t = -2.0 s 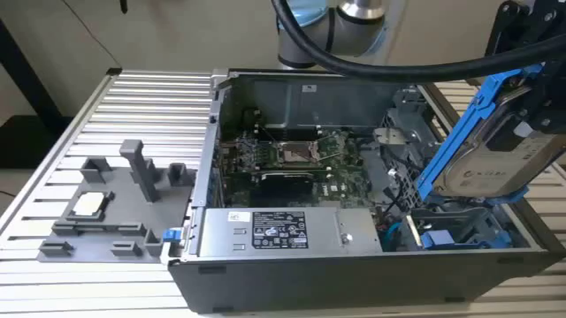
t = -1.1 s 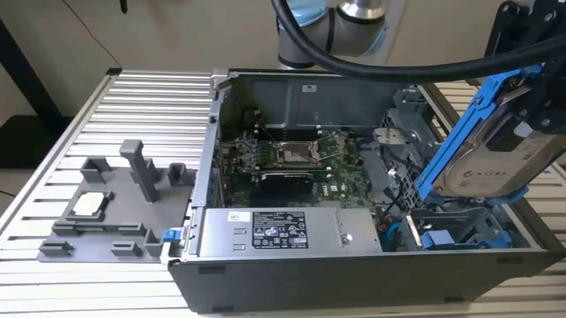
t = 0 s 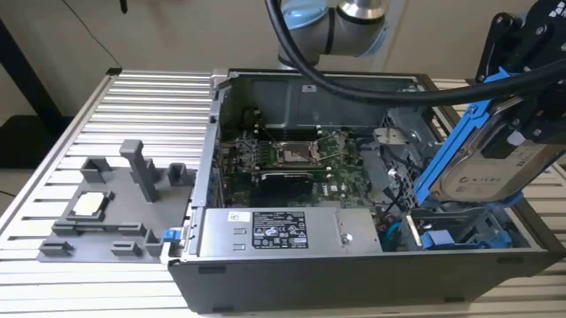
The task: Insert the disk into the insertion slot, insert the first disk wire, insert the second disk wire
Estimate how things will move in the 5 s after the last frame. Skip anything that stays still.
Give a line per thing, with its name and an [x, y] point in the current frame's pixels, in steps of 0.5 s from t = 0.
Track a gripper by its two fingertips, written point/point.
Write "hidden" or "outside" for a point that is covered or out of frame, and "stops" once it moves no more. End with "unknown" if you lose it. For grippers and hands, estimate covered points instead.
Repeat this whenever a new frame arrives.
hard disk in blue caddy: [497, 148] [494, 152] [491, 155] [489, 158] [490, 162] [490, 165] [488, 168] [486, 171] [483, 175] [481, 177] [479, 179]
gripper: [479, 138]/[492, 154] [477, 141]/[490, 158] [475, 144]/[488, 161] [474, 148]/[487, 164] [476, 151]/[488, 167] [477, 154]/[489, 171] [476, 158]/[488, 174] [476, 162]/[488, 178] [474, 165]/[486, 181] [471, 165]/[482, 181] [469, 166]/[480, 182]

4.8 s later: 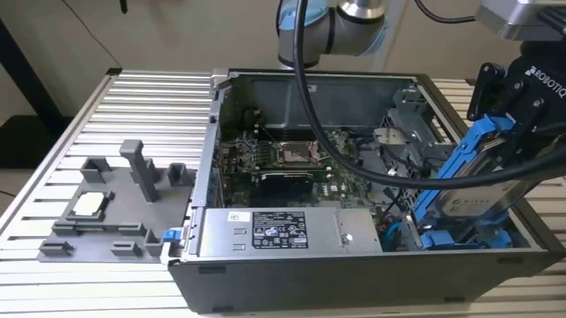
hard disk in blue caddy: [480, 178] [478, 180] [477, 182] [476, 185] [475, 187] [473, 190] [471, 194] [468, 198] [466, 202] [464, 204] [458, 211]
gripper: [469, 165]/[481, 181] [468, 168]/[479, 184] [468, 170]/[479, 186] [466, 171]/[477, 187] [464, 172]/[474, 188] [465, 176]/[475, 192] [463, 180]/[473, 196] [459, 185]/[469, 201] [456, 190]/[465, 206] stops

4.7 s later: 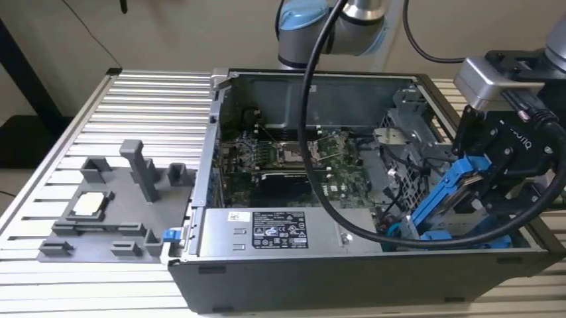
hard disk in blue caddy: [463, 205] [454, 215] [444, 225] [442, 228] [440, 231] [438, 234] stops
gripper: [454, 192]/[463, 208] [454, 192]/[463, 208] [453, 189]/[465, 211] [453, 189]/[465, 211] [453, 189]/[465, 211] [452, 186]/[467, 213] [459, 177]/[475, 204] [462, 173]/[479, 201] [472, 172]/[490, 200] [482, 171]/[501, 198] [493, 169]/[513, 196]

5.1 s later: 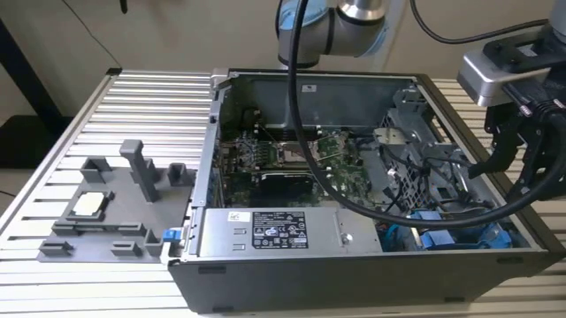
gripper: [494, 169]/[514, 196] [493, 165]/[513, 192] [487, 162]/[507, 188] [477, 160]/[497, 185] [470, 160]/[489, 184] [469, 160]/[488, 184] [470, 160]/[489, 184] [470, 160]/[489, 183] [471, 161]/[488, 182] [475, 168]/[482, 176] [476, 169]/[481, 175]

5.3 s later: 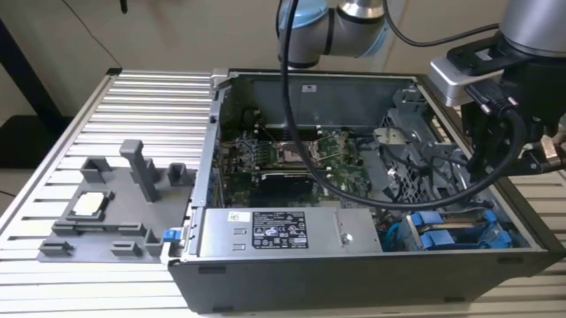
gripper: [476, 170]/[481, 175] [476, 173]/[481, 179] [479, 178]/[484, 183] [480, 181]/[485, 187] [481, 184]/[486, 190] [482, 185]/[487, 191] [480, 187]/[485, 193] [481, 190]/[486, 196] [480, 192]/[485, 198] [479, 193]/[484, 199] [477, 195]/[482, 201]

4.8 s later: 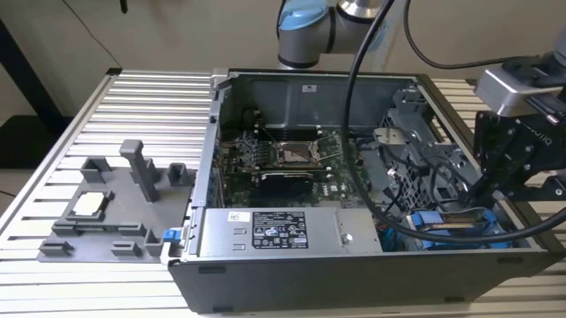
gripper: [478, 194]/[483, 200] [476, 195]/[481, 201] [474, 193]/[478, 199] [473, 194]/[477, 200] [474, 198]/[478, 204] [472, 201]/[476, 207] stops

